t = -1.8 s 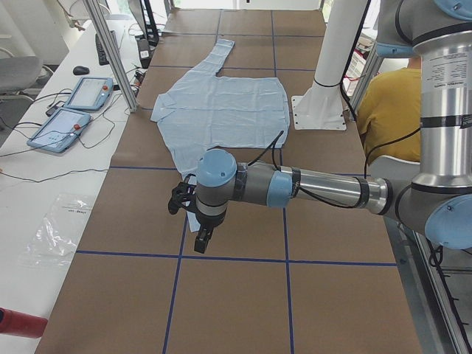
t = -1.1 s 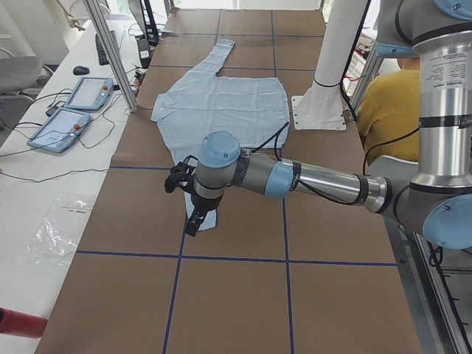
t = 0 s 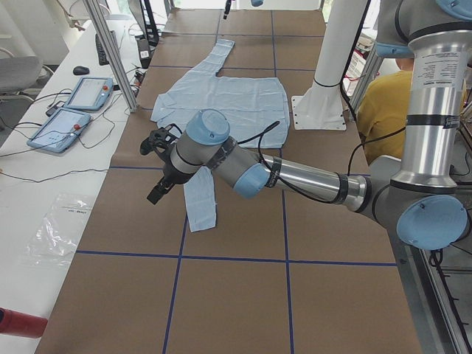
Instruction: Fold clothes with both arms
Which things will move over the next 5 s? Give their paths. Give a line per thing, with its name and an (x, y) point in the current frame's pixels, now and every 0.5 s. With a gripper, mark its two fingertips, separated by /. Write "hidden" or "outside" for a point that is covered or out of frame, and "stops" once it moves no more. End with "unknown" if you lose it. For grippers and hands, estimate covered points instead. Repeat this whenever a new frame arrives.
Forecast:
robot's right gripper: (225, 20)/(225, 15) (223, 38)/(225, 32) (223, 42)/(225, 37) (223, 43)/(224, 40) (223, 42)/(223, 42) (223, 43)/(224, 41) (223, 43)/(224, 39) (223, 42)/(223, 41) (220, 38)/(220, 38) (211, 25)/(211, 25) (198, 38)/(198, 38)

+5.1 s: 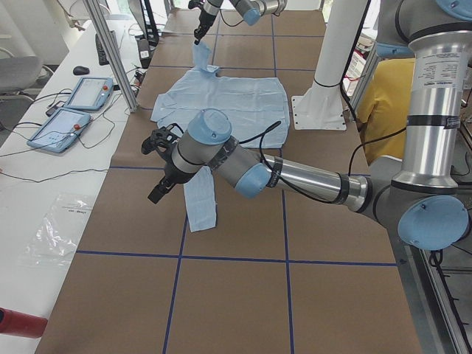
robot's left gripper: (154, 199)/(173, 180) (154, 201)/(173, 182) (154, 202)/(173, 183) (155, 203)/(173, 183) (160, 197)/(178, 179) (173, 212)/(184, 192) (195, 224)/(199, 207) (208, 230)/(212, 214) (210, 229)/(213, 217) (212, 221)/(212, 221) (205, 190)/(205, 190)
robot's right gripper: (196, 44)/(196, 44) (191, 74)/(191, 74) (189, 99)/(189, 99) (188, 103)/(192, 97) (181, 80)/(187, 73) (193, 42)/(196, 35) (207, 24)/(208, 17) (213, 18)/(214, 11) stops

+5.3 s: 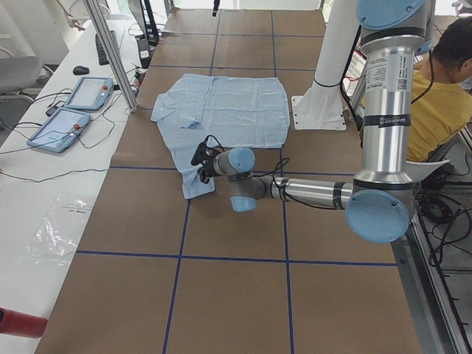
robot's left gripper: (197, 162)/(197, 162) (184, 108)/(184, 108) (198, 80)/(198, 79) (211, 82)/(211, 82) (223, 85)/(224, 78) (223, 94)/(229, 81) (230, 107)/(237, 94) (252, 134)/(257, 119) (278, 147)/(279, 134) (284, 148)/(284, 140) (281, 146)/(282, 139)
robot's right gripper: (214, 17)/(215, 11) (214, 17)/(215, 11) (214, 18)/(215, 11) (214, 18)/(215, 11) (214, 18)/(215, 12) (214, 27)/(217, 22) (232, 50)/(236, 45) (259, 63)/(262, 56) (265, 65)/(267, 59) stops

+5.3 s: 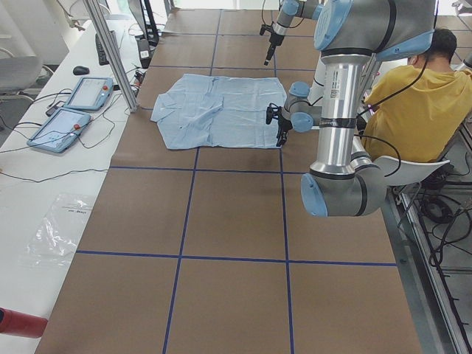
robot's left gripper: (278, 146)/(278, 139) (275, 147)/(275, 140) (273, 145)/(273, 139) (273, 146)/(273, 141) (274, 146)/(275, 142) (275, 143)/(275, 143) (274, 140)/(274, 140) (273, 138)/(273, 138) stops
robot's right gripper: (265, 66)/(267, 59) (265, 66)/(267, 59) (265, 66)/(267, 59) (265, 66)/(267, 60) (266, 66)/(268, 60) (266, 67)/(268, 61) (268, 71)/(269, 67) (268, 77)/(269, 73) (271, 79)/(272, 76) stops

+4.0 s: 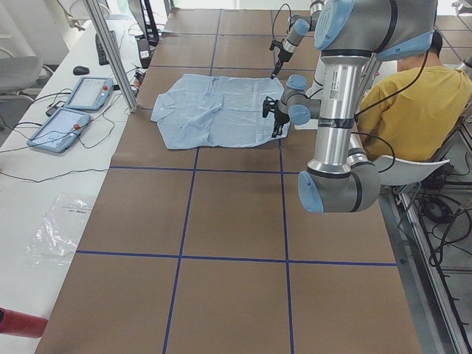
light blue long-sleeved shirt: (221, 111) (221, 111) (221, 111) (223, 110) (225, 107) (229, 106) (232, 109) (225, 112) (218, 114) stops
robot's left gripper: (273, 137)/(273, 137) (273, 136)/(273, 136) (273, 136)/(273, 136) (273, 135)/(273, 135) (275, 128)/(275, 128) (291, 103)/(291, 103) (274, 99)/(274, 99) (235, 103)/(235, 103) (205, 116)/(205, 116) (191, 131)/(191, 131) (189, 139)/(189, 138)
robot's right gripper: (271, 80)/(272, 76) (272, 81)/(273, 77) (274, 81)/(274, 79) (275, 81)/(275, 80) (278, 71)/(278, 71) (287, 46)/(287, 46) (276, 40)/(276, 40) (246, 37)/(246, 37) (218, 51)/(218, 51) (208, 64)/(208, 64) (205, 69)/(206, 68)

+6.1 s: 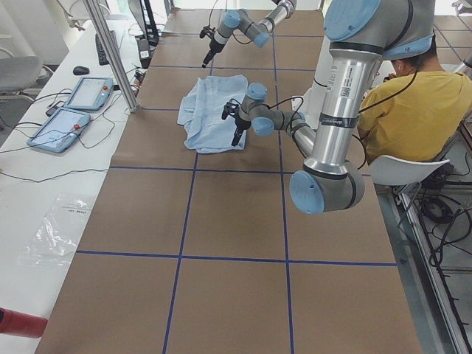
light blue long-sleeved shirt: (215, 114) (215, 114) (215, 114) (211, 122) (202, 133) (191, 137) (189, 140) stops
robot's left gripper: (232, 145)/(237, 132) (238, 148)/(242, 137) (239, 141)/(240, 141) (221, 151)/(221, 150) (174, 167)/(174, 167) (141, 156)/(142, 156) (139, 160)/(145, 154) (141, 163)/(153, 152) stops
robot's right gripper: (203, 68)/(209, 60) (204, 68)/(209, 61) (204, 68)/(209, 61) (204, 69)/(210, 61) (204, 70)/(210, 63) (204, 73)/(210, 67) (196, 87)/(204, 81) (194, 103)/(204, 97) (196, 109)/(205, 104) (197, 112)/(205, 108) (200, 113)/(203, 111)

